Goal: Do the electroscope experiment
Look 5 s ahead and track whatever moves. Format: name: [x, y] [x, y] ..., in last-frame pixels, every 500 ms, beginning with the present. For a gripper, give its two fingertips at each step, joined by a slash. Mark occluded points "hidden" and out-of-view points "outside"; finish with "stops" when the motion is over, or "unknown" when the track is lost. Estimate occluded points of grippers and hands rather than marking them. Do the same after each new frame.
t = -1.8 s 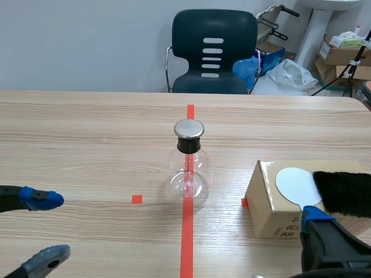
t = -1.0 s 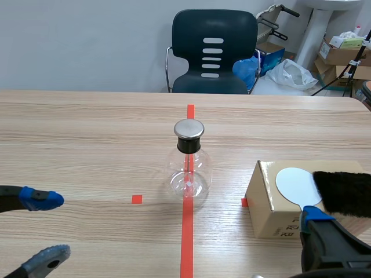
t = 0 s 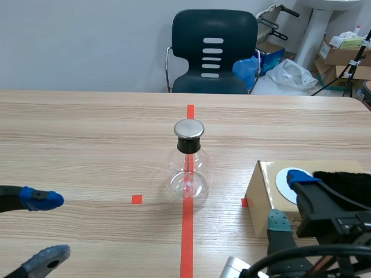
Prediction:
robot's right gripper: [271, 217]/[291, 183] [248, 250]/[269, 205] [266, 261]/[289, 215] [292, 267]/[316, 221] [298, 261]/[322, 215] [298, 256]/[318, 218] [309, 242]/[327, 209] [309, 234]/[317, 218] [314, 226]/[315, 225] stops

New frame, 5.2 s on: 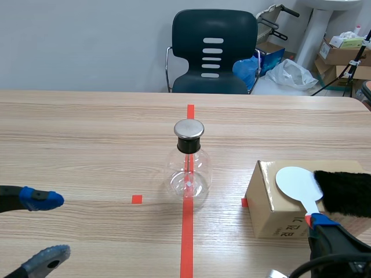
white paddle with red-taped handle: [302, 197] [302, 197] [302, 197] [302, 197] [305, 193] [312, 182] [301, 138] [274, 122] [262, 123] [258, 122] [254, 133]
robot's left gripper: [61, 207]/[65, 246] [61, 207]/[65, 246] [61, 207]/[65, 246] [61, 207]/[65, 246] [61, 207]/[65, 246] [61, 207]/[65, 246] [76, 203]/[78, 207] [129, 207]/[129, 208] [150, 192]/[150, 193] [158, 187]/[158, 187] [158, 186]/[158, 187]
robot's right gripper: [314, 226]/[315, 225] [314, 226]/[315, 225] [314, 226]/[315, 225] [314, 226]/[315, 225] [314, 226]/[315, 225] [320, 220]/[320, 220] [313, 163]/[314, 162] [280, 146]/[280, 145] [265, 147]/[265, 147] [263, 147]/[263, 146] [255, 153]/[255, 152]

